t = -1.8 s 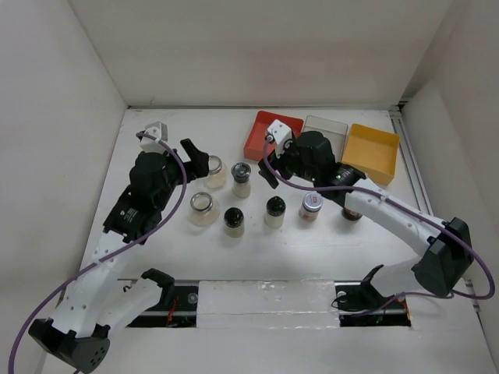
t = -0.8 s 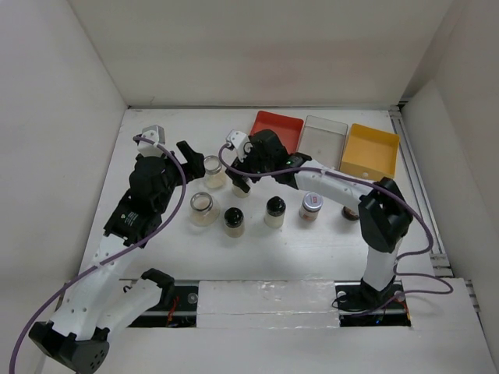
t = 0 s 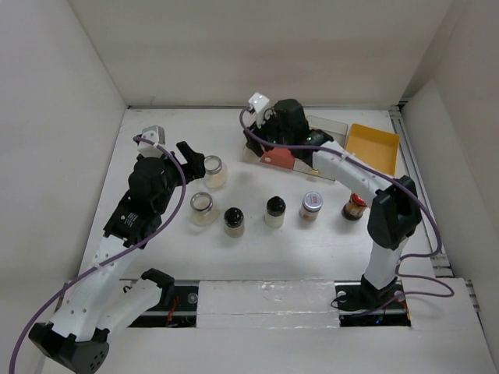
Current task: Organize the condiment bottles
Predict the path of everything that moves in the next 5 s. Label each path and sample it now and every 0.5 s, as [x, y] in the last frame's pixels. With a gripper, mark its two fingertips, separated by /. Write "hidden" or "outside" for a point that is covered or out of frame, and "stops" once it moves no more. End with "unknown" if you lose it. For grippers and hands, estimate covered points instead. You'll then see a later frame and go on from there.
grey-capped grinder bottle: [253, 145] [265, 130] [266, 127] stops
black-capped white powder bottle: [274, 212] [274, 212] [274, 212] [274, 212] [274, 212] [275, 207] [284, 146] [285, 130] stops
robot's right gripper: [248, 144]/[260, 130] [260, 123]/[273, 113] [256, 122]/[274, 109] [267, 152]/[288, 133] [269, 221]/[286, 200] [269, 212]/[280, 199] [278, 139]/[294, 129] [282, 130]/[296, 123] [277, 123]/[297, 112] [239, 194]/[251, 167] [232, 224]/[239, 198]

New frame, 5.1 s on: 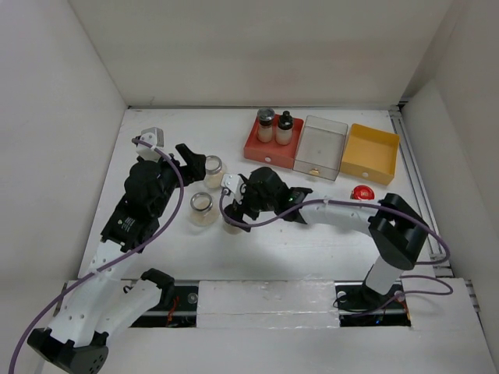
black-capped beige powder bottle: [233, 220] [232, 214] [270, 140] [281, 141] [281, 144] hidden [281, 145] stops
round glass jar: [203, 209] [203, 209] [203, 209] [203, 209] [203, 209] [203, 209] [203, 209] [202, 207] [200, 207] [226, 181] [304, 129]
robot's left gripper: [179, 160]/[203, 155] [179, 160]/[203, 155] [180, 160]/[204, 155] [180, 160]/[204, 155] [180, 160]/[205, 156] [171, 160]/[199, 153] [159, 161]/[187, 150] [162, 162]/[189, 151] [165, 162]/[192, 151] stops
robot's right gripper: [230, 223]/[237, 198] [225, 216]/[229, 199] [261, 141]/[274, 128] [275, 136]/[289, 126] [271, 144]/[288, 132] [254, 141]/[273, 122] [204, 218]/[211, 192] [195, 213]/[202, 189] [191, 210]/[196, 191] [215, 195]/[222, 176] [297, 122]/[315, 112]

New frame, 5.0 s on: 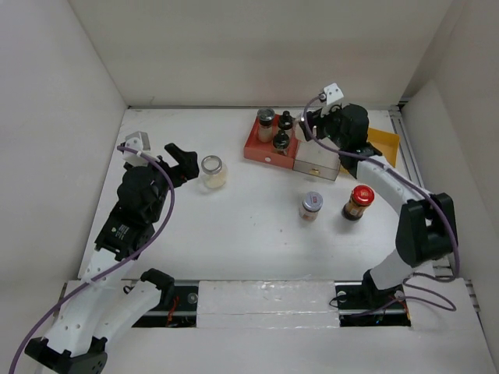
round glass jar: [307, 127] [315, 130] [318, 132] stops
round glass jar: [214, 172] [214, 172] [214, 172] [214, 172] [213, 172] [212, 170] [214, 170] [257, 161] [316, 143] [317, 151] [316, 154]
robot's right gripper: [299, 122]/[318, 113] [313, 123]/[330, 117] [310, 124]/[330, 117] [265, 122]/[270, 117] [212, 180]/[224, 159] [202, 170]/[213, 151] [205, 172]/[213, 157] [270, 121]/[285, 105] [315, 132]/[332, 124] [310, 144]/[326, 137] [309, 139]/[331, 130]

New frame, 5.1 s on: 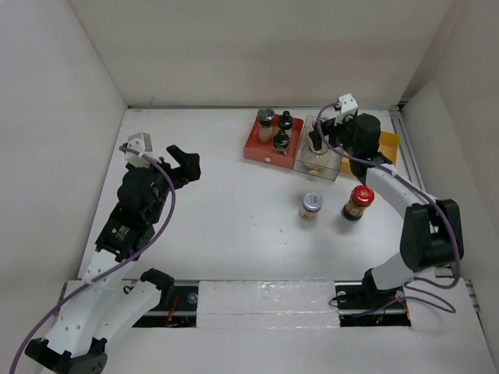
white-lidded sauce jar: [310, 206] [310, 206] [310, 206] [316, 185] [362, 134] [359, 145] stops
red-lidded sauce jar: [358, 203] [358, 203] [358, 203] [358, 203] [358, 203] [358, 203] [358, 203] [358, 203] [358, 203] [360, 199] [382, 160]
robot's right gripper: [309, 133]/[332, 124] [299, 193]/[323, 182] [301, 209]/[322, 200] [310, 181]/[328, 175] [357, 128]/[375, 128] [353, 138]/[370, 138] [354, 131]/[376, 132] [355, 165]/[385, 166] [349, 194]/[377, 195] [352, 193]/[373, 194] [382, 134]/[406, 138]

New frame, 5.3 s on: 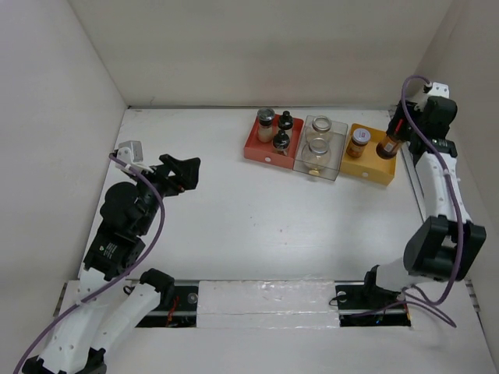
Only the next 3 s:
robot's right gripper: [392, 122]/[413, 128] [385, 131]/[404, 136] [384, 132]/[403, 137] [383, 127]/[407, 133] [376, 79]/[410, 77] [269, 184]/[284, 159] [244, 237]/[255, 214]

